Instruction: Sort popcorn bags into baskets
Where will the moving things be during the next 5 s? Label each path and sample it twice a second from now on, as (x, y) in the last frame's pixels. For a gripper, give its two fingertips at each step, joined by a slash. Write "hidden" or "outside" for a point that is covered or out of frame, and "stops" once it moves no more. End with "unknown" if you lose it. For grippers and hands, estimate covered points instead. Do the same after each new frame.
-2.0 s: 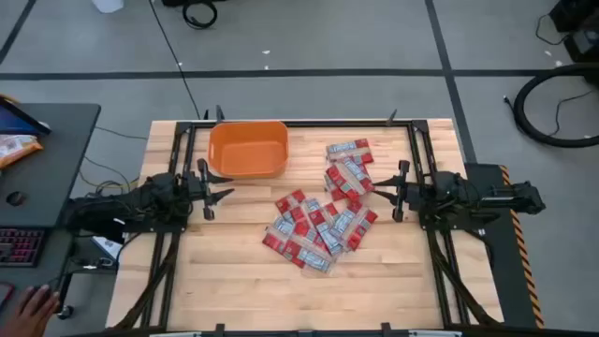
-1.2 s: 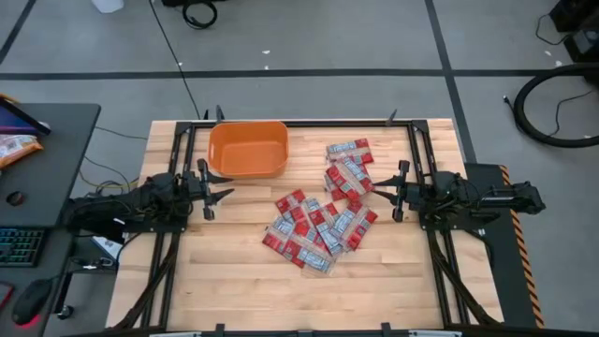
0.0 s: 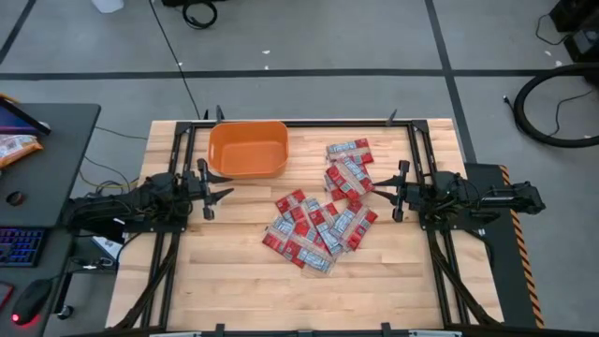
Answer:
red and blue popcorn bag: (311, 254) (311, 254) (311, 254) (311, 254) (311, 254) (311, 254) (311, 254) (309, 251) (305, 246) (302, 242) (286, 201)
robot's left gripper: (233, 180)/(235, 189) (232, 177)/(231, 180) (214, 154)/(209, 154) (242, 153)/(240, 154) (281, 182)/(280, 182) (305, 225)/(308, 232) (298, 249)/(297, 261) (302, 248)/(297, 261) (297, 243)/(295, 251) (291, 242)/(291, 243) (263, 196)/(263, 196)
robot's right gripper: (372, 190)/(372, 185) (372, 190)/(372, 185) (375, 183)/(376, 177) (401, 148)/(400, 145) (405, 142)/(403, 141) (396, 151)/(394, 150) (393, 155)/(391, 153) stops

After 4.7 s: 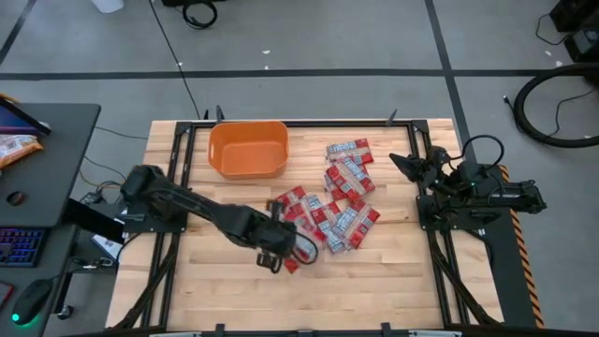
red and blue popcorn bag: (300, 240) (276, 175) (261, 146) (255, 146) (253, 151) (255, 156) stops
robot's left gripper: (284, 232)/(284, 232) (253, 170)/(253, 170) (243, 152)/(243, 152) (240, 152)/(240, 152) (242, 158)/(242, 158) (248, 149)/(251, 157) (271, 178)/(273, 188) (293, 229)/(292, 239) (320, 226)/(316, 235) (326, 224)/(320, 231) (318, 231)/(318, 232)

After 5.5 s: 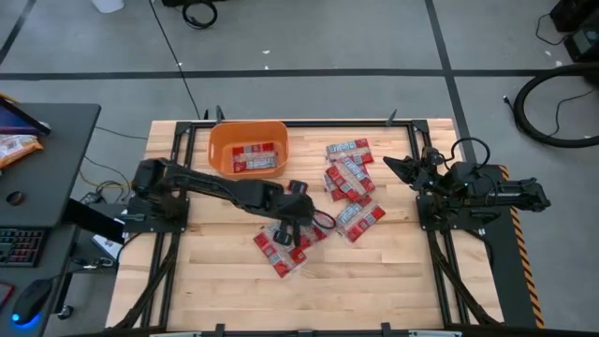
red and blue popcorn bag: (315, 212) (289, 186) (266, 162) (259, 155) (256, 152) stops
red and blue popcorn bag: (305, 222) (305, 222) (305, 222) (305, 222) (305, 222) (305, 222) (305, 222) (306, 221) (307, 219) (299, 210) (273, 178)
robot's left gripper: (304, 215)/(304, 216) (274, 182)/(274, 182) (247, 161)/(247, 161) (245, 150)/(245, 150) (250, 154)/(252, 160) (280, 183)/(279, 190) (290, 217)/(288, 224) (295, 221)/(290, 228) (294, 221)/(294, 222) (296, 209)/(296, 209) (259, 166)/(259, 166)

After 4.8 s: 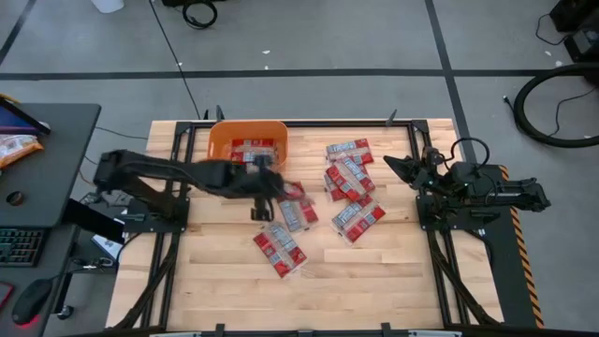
red and blue popcorn bag: (279, 187) (263, 164) (251, 146) (255, 154) stops
red and blue popcorn bag: (280, 250) (280, 250) (280, 250) (280, 250) (280, 250) (280, 250) (280, 250) (279, 249) (276, 237) (266, 201) (259, 160)
robot's left gripper: (278, 186)/(278, 186) (245, 139)/(245, 139) (242, 133)/(242, 133) (249, 158)/(250, 165) (269, 196)/(267, 204) (282, 242)/(278, 249) (273, 249)/(267, 257) (268, 247)/(263, 253) (265, 244)/(265, 245) (250, 202)/(250, 202) (237, 151)/(237, 151)

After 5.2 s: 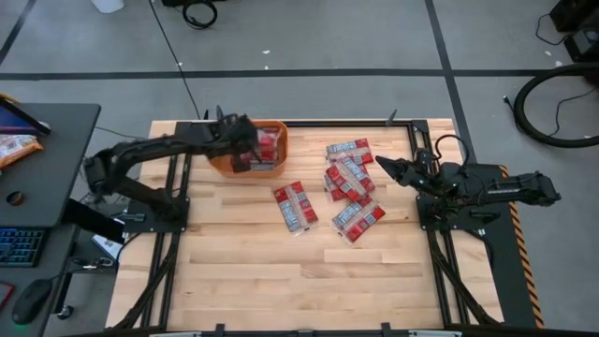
red and blue popcorn bag: (350, 178) (350, 178) (350, 178) (350, 178) (350, 179) (350, 180) (350, 183) (321, 174) (296, 164) (270, 153) (250, 145)
robot's left gripper: (246, 143)/(246, 143) (250, 149)/(251, 155) (259, 158)/(262, 164) (266, 160)/(270, 163) (248, 134)/(252, 140) (242, 126)/(245, 131) (239, 126)/(243, 132) (239, 138)/(242, 144) (246, 139)/(247, 145) (236, 115)/(237, 123) (235, 116)/(236, 123)
robot's right gripper: (376, 158)/(375, 157) (377, 155)/(377, 154) (367, 169)/(369, 167) (348, 189)/(352, 180) (333, 189)/(337, 179) (338, 191)/(341, 182) (337, 188)/(337, 187) (315, 174)/(315, 174) (296, 154)/(296, 154) (273, 144)/(273, 144) (249, 138)/(249, 138)

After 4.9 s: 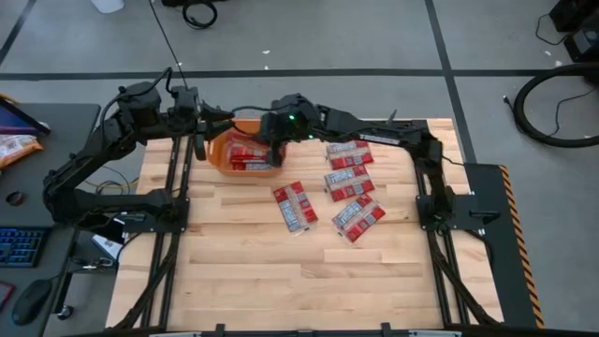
robot's right gripper: (252, 138)/(252, 138) (247, 147)/(247, 147) (253, 135)/(253, 135) (248, 119)/(248, 118) (255, 131)/(255, 131) (251, 135)/(251, 131) (280, 139)/(281, 135) (326, 155)/(328, 150) (341, 159)/(342, 154) (345, 166)/(346, 158) (347, 170)/(347, 161)

